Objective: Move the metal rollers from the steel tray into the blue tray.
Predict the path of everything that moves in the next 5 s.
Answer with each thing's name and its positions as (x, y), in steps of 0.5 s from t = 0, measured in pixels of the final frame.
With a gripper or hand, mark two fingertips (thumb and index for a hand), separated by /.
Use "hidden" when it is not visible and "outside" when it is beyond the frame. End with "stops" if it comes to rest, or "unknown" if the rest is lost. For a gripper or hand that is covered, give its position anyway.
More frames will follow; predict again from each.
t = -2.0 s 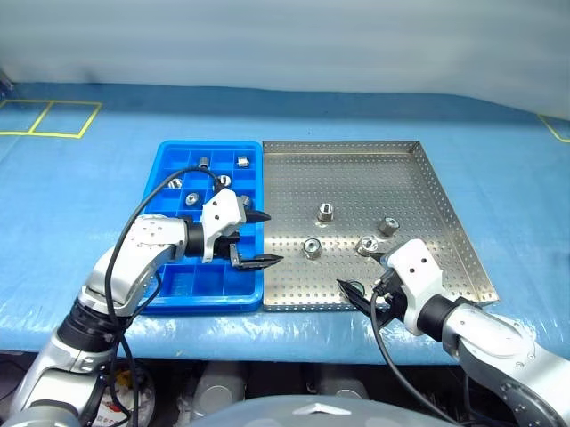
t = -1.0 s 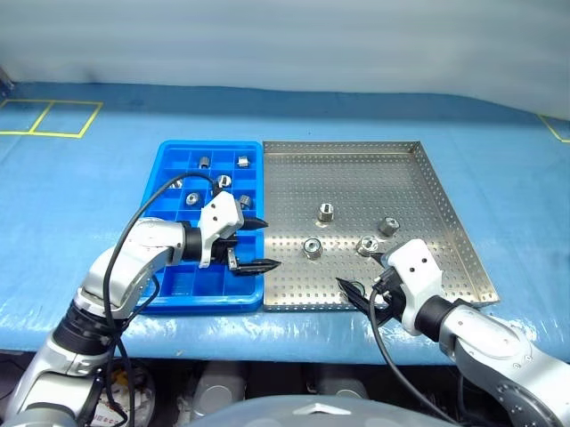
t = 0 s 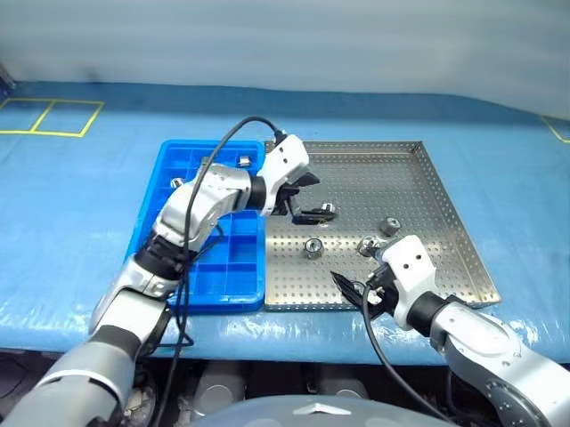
metal roller: (327, 213) (326, 212) (323, 211) (324, 196) (280, 190) (225, 200) (183, 212) hidden (172, 219) (165, 223) (165, 222)
metal roller: (313, 248) (312, 248) (309, 247) (309, 247) hidden hidden hidden (330, 252) (317, 249) (310, 248) (301, 249)
metal roller: (368, 246) (367, 246) (364, 245) (363, 244) (369, 247) (377, 251) (383, 254) hidden (372, 247) (366, 244) (366, 245)
metal roller: (390, 227) (388, 225) (385, 223) (385, 223) (391, 227) (399, 231) (406, 235) (410, 236) (394, 228) (386, 225) (386, 225)
metal roller: hidden hidden hidden hidden hidden hidden (432, 285) (435, 286) (422, 278) hidden hidden
left gripper: (321, 181)/(338, 214) (331, 181)/(347, 208) (326, 203)/(342, 222) (322, 190)/(338, 203) (276, 185)/(295, 194) (219, 196)/(238, 202) (175, 207)/(195, 211) (216, 169)/(263, 186) (305, 211)/(322, 245) (313, 234)/(324, 265) (301, 241)/(311, 257)
right gripper: (330, 271)/(366, 249) (330, 269)/(368, 247) (327, 267)/(366, 246) (322, 261)/(360, 240) (302, 261)/(335, 234) (281, 264)/(309, 233) (265, 266)/(289, 231) (297, 263)/(327, 235) (322, 274)/(356, 250) (323, 278)/(360, 256) (315, 273)/(351, 248)

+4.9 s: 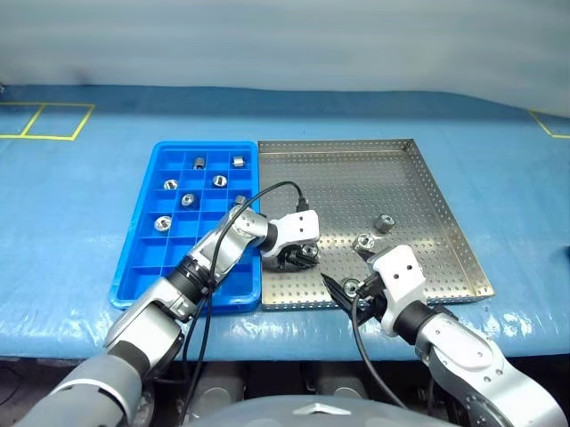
metal roller: (162, 223) (175, 218) (189, 213) (197, 210) (198, 210) (186, 214) (168, 222) (160, 225) stops
metal roller: (309, 251) (267, 240) (225, 229) (202, 230) (209, 236) hidden (179, 254) (176, 257) stops
metal roller: (363, 244) (375, 249) (387, 255) (394, 258) (395, 259) hidden (365, 245) (362, 243) (360, 242) (360, 223) (361, 192)
metal roller: (384, 223) (397, 230) (409, 236) (418, 241) (419, 242) (407, 235) (389, 226) (382, 223) stops
metal roller: hidden hidden hidden (442, 293) (443, 294) (433, 287) (413, 275) (406, 269) (406, 268) hidden hidden
left gripper: (310, 243)/(319, 261) (264, 233)/(279, 245) (217, 222)/(239, 229) (193, 224)/(216, 229) (193, 218)/(233, 230) (256, 196)/(289, 219) (315, 195)/(345, 223) (352, 219)/(375, 241) (355, 232)/(371, 252) (353, 216)/(370, 235) (351, 187)/(371, 200)
right gripper: (321, 273)/(357, 250) (295, 271)/(326, 241) (269, 269)/(294, 233) (253, 267)/(275, 227) (255, 267)/(277, 228) (308, 263)/(341, 236) (354, 270)/(396, 254) (362, 272)/(407, 259) (367, 269)/(412, 261) (360, 260)/(405, 251) (346, 247)/(390, 235)

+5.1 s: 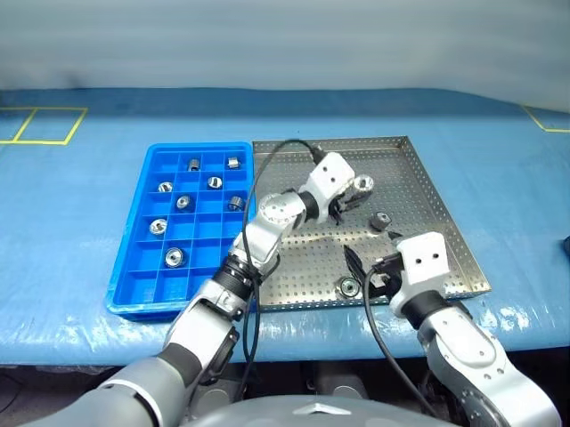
metal roller: (158, 227) (175, 218) (198, 209) (221, 203) (232, 201) (237, 200) (225, 204) (169, 222) (157, 226) stops
metal roller: (175, 258) hidden (209, 241) (229, 235) (238, 233) (242, 232) (242, 232) hidden (173, 258) stops
metal roller: (362, 186) (274, 166) (193, 210) (185, 233) (196, 235) (208, 246) (198, 254) (148, 282) (141, 286) stops
metal roller: (380, 222) hidden (420, 243) (444, 259) (455, 267) (460, 272) (450, 264) (393, 228) (379, 222) stops
metal roller: hidden hidden hidden (465, 317) (473, 327) (477, 332) hidden hidden hidden hidden hidden
left gripper: (351, 181)/(371, 193) (263, 160)/(285, 173) (181, 207)/(204, 215) (173, 230)/(196, 238) (184, 231)/(207, 241) (192, 233)/(224, 244) (225, 166)/(263, 191) (310, 183)/(339, 215) (318, 220)/(347, 252) stops
right gripper: (344, 245)/(387, 231) (298, 238)/(330, 211) (258, 255)/(279, 218) (250, 262)/(268, 222) (250, 262)/(268, 222) (249, 262)/(267, 222) (300, 244)/(329, 214) (361, 230)/(403, 222) (361, 217)/(399, 214) (364, 215)/(394, 212) (365, 217)/(387, 213)

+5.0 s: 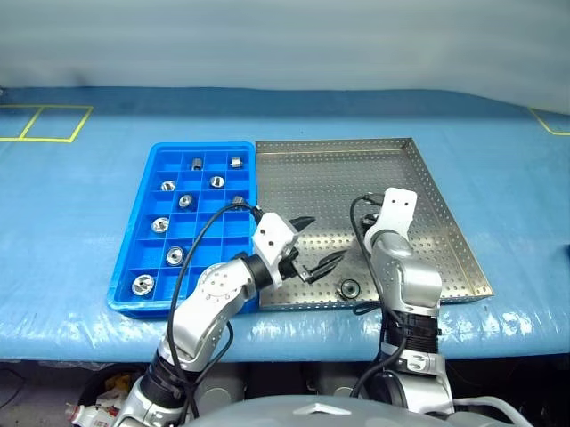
metal roller: (160, 225) (169, 221) (198, 209) (214, 205) (217, 204) (187, 215) (157, 226) stops
metal roller: (175, 256) (183, 252) hidden (222, 236) (225, 235) (199, 246) (173, 257) stops
metal roller: (142, 285) (151, 279) (175, 263) hidden hidden hidden (140, 286) stops
metal roller: (376, 221) (322, 190) (263, 191) (261, 202) (258, 217) (232, 223) (206, 230) (205, 230) (207, 229) (208, 227) hidden
metal roller: hidden hidden (442, 296) (457, 310) (459, 313) (434, 291) (410, 269) stops
left gripper: (315, 218)/(347, 250) (266, 196)/(303, 218) (224, 206)/(266, 216) (221, 211)/(263, 223) (234, 213)/(274, 230) (280, 228)/(314, 258) (326, 243)/(354, 286) (331, 238)/(358, 281) (332, 235)/(359, 279) stops
right gripper: (365, 217)/(387, 213) (312, 186)/(333, 182) (255, 195)/(272, 184) (250, 206)/(270, 193) (256, 221)/(286, 204) (325, 238)/(358, 230) (394, 255)/(429, 256) (387, 262)/(422, 258) (386, 259)/(422, 259) (387, 260)/(422, 260) (391, 261)/(423, 260)
human hand: outside outside outside outside outside outside (511, 125)/(503, 116) (235, 210)/(227, 199) (208, 236)/(196, 225) (214, 238)/(199, 227) (215, 235)/(203, 226)

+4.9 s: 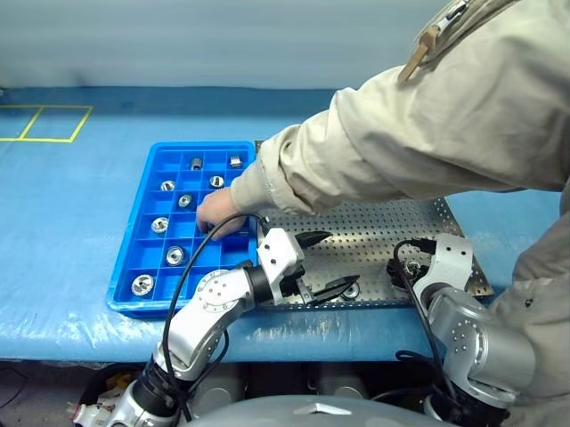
metal roller: (159, 225) (159, 225) (160, 224) (161, 224) (173, 218) (206, 206) (237, 199) (243, 197) (219, 205) (178, 216) (170, 219)
metal roller: (175, 256) (175, 256) (176, 255) (176, 255) (187, 250) (215, 239) (242, 232) (248, 230) (227, 237) (191, 248) (184, 250)
metal roller: (142, 285) (142, 285) (143, 284) (143, 284) (153, 276) hidden (214, 245) hidden hidden (151, 278) (151, 278)
metal roller: hidden (218, 209) (306, 218) (329, 221) (340, 226) hidden (410, 253) (410, 253) (385, 243) (345, 227) (337, 223)
metal roller: (411, 269) (411, 267) (407, 263) (400, 250) (350, 207) (298, 201) (294, 224) hidden hidden hidden hidden
left gripper: (333, 234)/(360, 276) (329, 232)/(359, 273) (323, 226)/(355, 264) (306, 218)/(340, 250) (261, 216)/(298, 237) (218, 218)/(259, 232) (214, 214)/(257, 228) (229, 213)/(271, 231) (254, 214)/(294, 238) (287, 217)/(321, 249) (296, 221)/(329, 254)
right gripper: (390, 261)/(423, 261) (395, 263)/(422, 260) (393, 257)/(417, 255) (385, 247)/(410, 242) (336, 209)/(360, 199) (287, 208)/(308, 194) (281, 230)/(303, 217) (289, 241)/(312, 225) (305, 238)/(335, 224) (337, 227)/(374, 221) (331, 216)/(365, 214)
human hand: (214, 238)/(203, 230) (218, 220)/(203, 210) (312, 223)/(294, 216) (370, 180)/(363, 174) outside outside outside outside outside outside outside

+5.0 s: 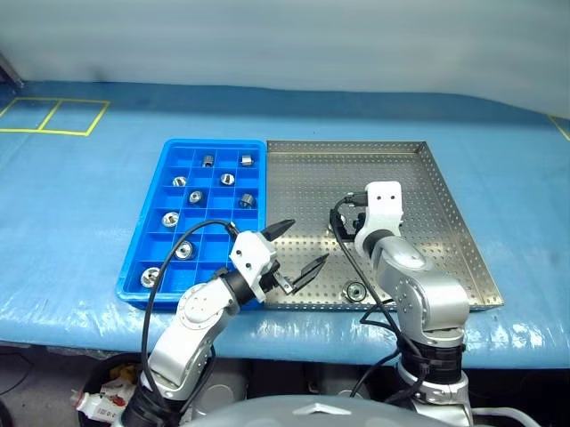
metal roller: (170, 219) (169, 220) (170, 220) (175, 217) (206, 206) (237, 198) (240, 197) (234, 197) (191, 210) (164, 221) (160, 223)
metal roller: (184, 250) (183, 251) (184, 251) (189, 248) (215, 238) (242, 230) (244, 229) (240, 229) (202, 242) (180, 252) (176, 254)
metal roller: (151, 278) (151, 278) (151, 278) (155, 274) hidden (209, 245) hidden hidden (159, 270) (146, 279) (142, 282)
metal roller: (337, 223) (336, 222) (336, 222) (313, 197) (272, 196) (273, 206) (282, 209) (275, 214) (232, 222) (209, 226) (206, 227)
metal roller: hidden hidden hidden hidden (273, 246) (298, 246) (299, 246) (296, 246) hidden hidden hidden
left gripper: (296, 221)/(329, 254) (297, 218)/(330, 251) (294, 216)/(327, 250) (252, 204)/(290, 223) (190, 206)/(236, 213) (195, 207)/(240, 216) (210, 205)/(255, 215) (221, 193)/(265, 208) (258, 188)/(296, 212) (289, 203)/(323, 233) (297, 228)/(325, 265)
right gripper: (331, 216)/(365, 214) (321, 219)/(351, 214) (324, 222)/(346, 216) (301, 197)/(322, 189) (261, 199)/(281, 189) (262, 210)/(283, 200) (271, 212)/(293, 202) (273, 206)/(303, 191) (324, 220)/(360, 209) (337, 253)/(375, 246) (333, 268)/(370, 264)

